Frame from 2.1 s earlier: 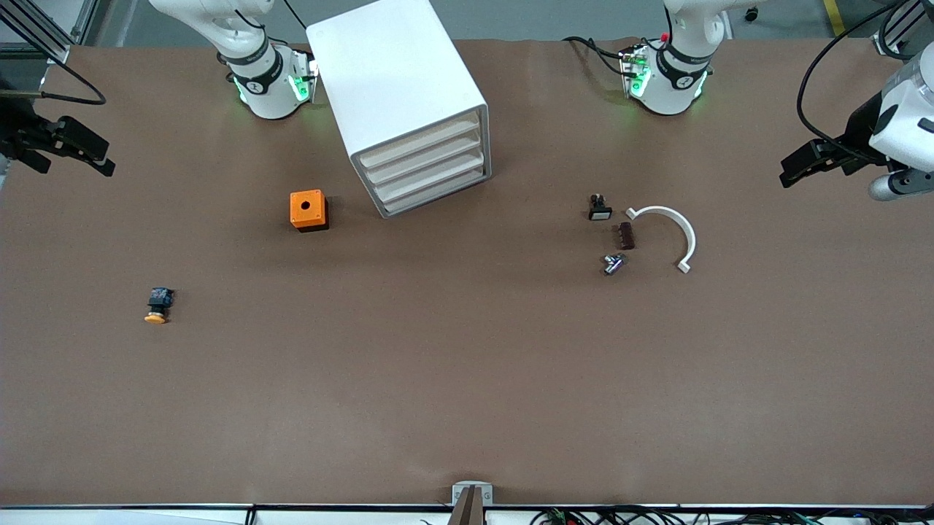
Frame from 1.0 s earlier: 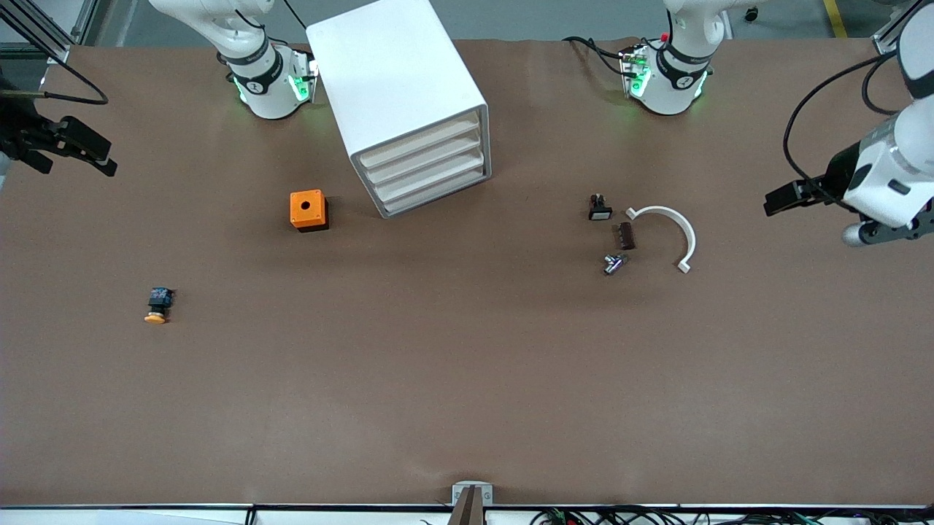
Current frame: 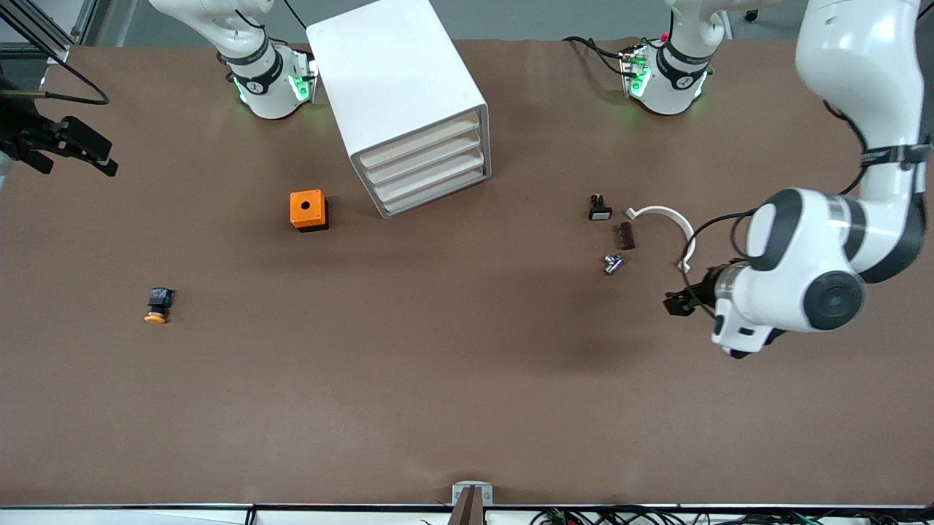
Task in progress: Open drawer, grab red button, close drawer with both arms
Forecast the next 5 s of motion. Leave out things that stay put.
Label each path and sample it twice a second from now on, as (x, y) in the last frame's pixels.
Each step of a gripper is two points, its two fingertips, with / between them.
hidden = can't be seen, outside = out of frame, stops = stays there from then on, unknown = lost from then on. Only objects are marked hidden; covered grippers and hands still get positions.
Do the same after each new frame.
white drawer: (403, 112) (403, 112) (403, 112) (403, 112) (403, 112) (403, 112) (403, 112) (403, 112) (403, 112) (418, 146) (423, 160)
robot's left gripper: (672, 296)/(710, 273) (605, 290)/(630, 255) (545, 276)/(562, 239) (532, 269)/(547, 232) (479, 224)/(481, 187) (458, 194)/(451, 162) (444, 170)/(440, 156) (438, 164)/(434, 151) (433, 151)/(432, 148) (452, 184)/(451, 181) (464, 207)/(462, 199)
robot's right gripper: (53, 169)/(113, 171) (52, 169)/(112, 171) (50, 169)/(110, 171) (48, 169)/(109, 172) (79, 168)/(139, 168) (121, 160)/(180, 161) (207, 133)/(261, 149) (284, 114)/(331, 140) (327, 118)/(365, 150) (376, 136)/(408, 171) (395, 169)/(424, 202)

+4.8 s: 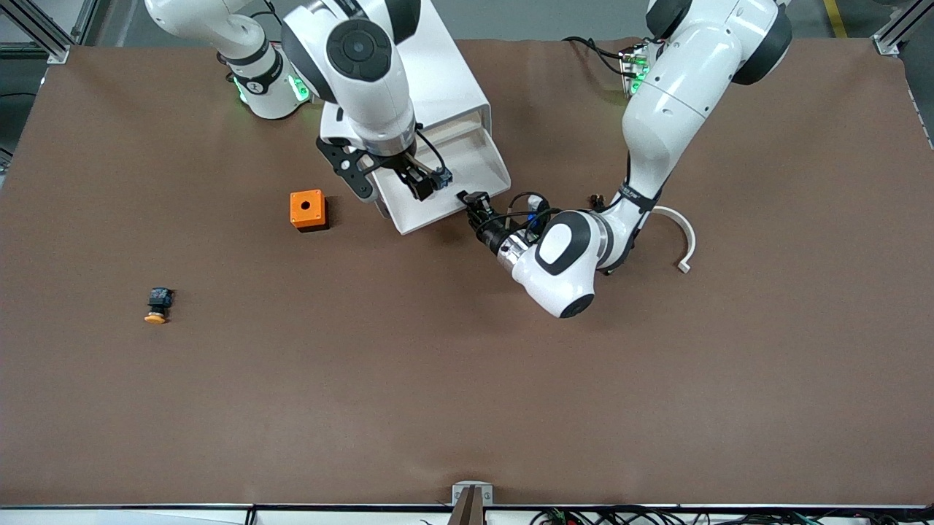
red push button: (435, 182) (430, 188) (430, 188) (430, 188) (430, 188) (413, 190) (314, 226) (190, 273) (169, 302) (182, 302) (202, 299)
robot's left gripper: (460, 196)/(459, 193) (484, 230)/(481, 207) (516, 258)/(517, 227) (531, 261)/(533, 228) (532, 262)/(535, 229) (530, 259)/(534, 224) (526, 265)/(542, 227) (528, 282)/(545, 243) (514, 273)/(543, 243) (473, 233)/(512, 214) (472, 224)/(512, 212)
robot's right gripper: (388, 159)/(418, 193) (401, 182)/(428, 215) (409, 176)/(434, 210) (422, 169)/(446, 202) (429, 179)/(440, 195) (423, 177)/(435, 193) (304, 202)/(322, 218) (181, 267)/(204, 273) (162, 297)/(184, 297) (172, 299)/(192, 300) (191, 298)/(210, 298)

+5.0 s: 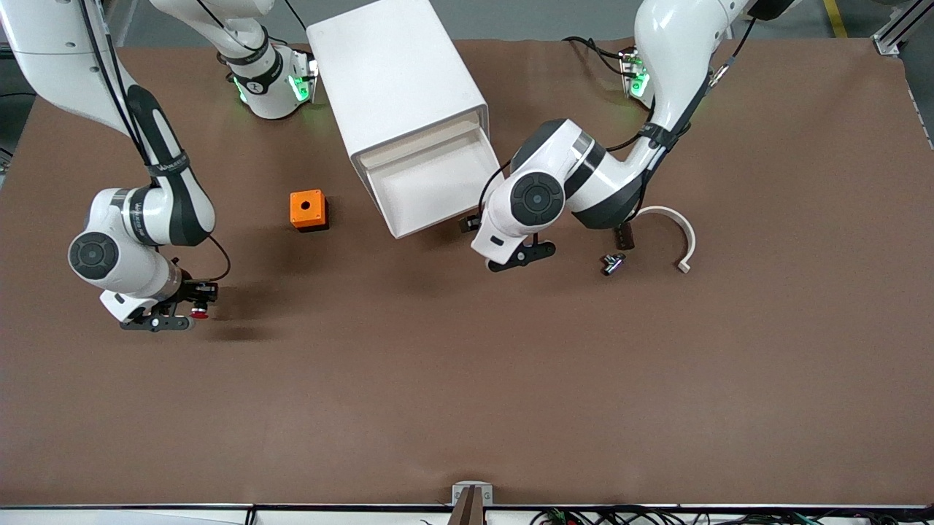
white drawer: (423, 163) (423, 163) (418, 151) (412, 137) (407, 122) (403, 112) stops
robot's left gripper: (472, 224)/(512, 212) (460, 221)/(499, 211) (448, 208)/(487, 200) (441, 194)/(479, 186) (434, 184)/(472, 177) (422, 170)/(461, 165) (432, 197)/(471, 189) (520, 291)/(559, 275) (583, 316)/(627, 298) (617, 297)/(666, 278) (682, 288)/(737, 273)
robot's right gripper: (190, 298)/(210, 298) (197, 305)/(216, 305) (191, 305)/(216, 305) (169, 291)/(210, 292) (154, 291)/(198, 289) (116, 271)/(168, 267) (105, 205)/(162, 205) (73, 179)/(131, 182) (52, 161)/(113, 164) (59, 162)/(120, 165) (50, 165)/(110, 164)

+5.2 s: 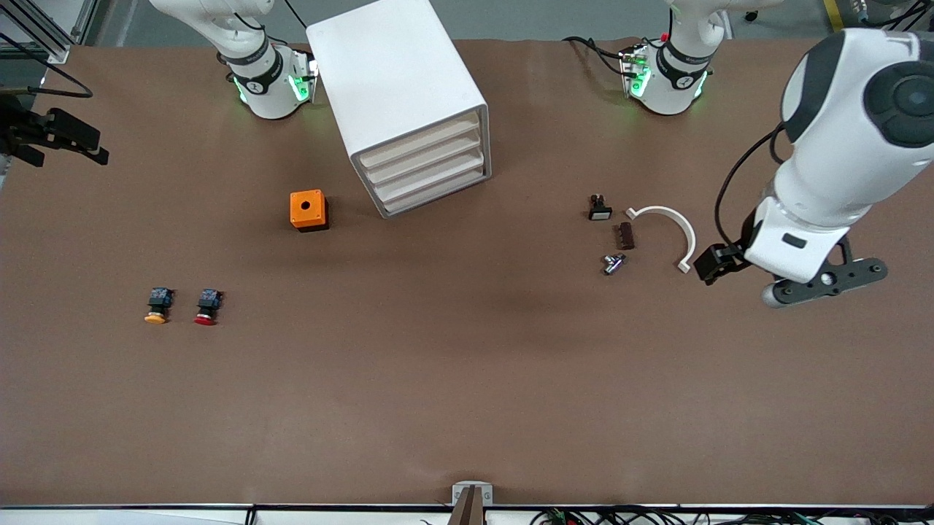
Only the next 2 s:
robot's left gripper: (709, 279)/(766, 264) (753, 235)/(812, 225) (769, 198)/(831, 193) (761, 187)/(821, 182) (737, 180)/(798, 178)

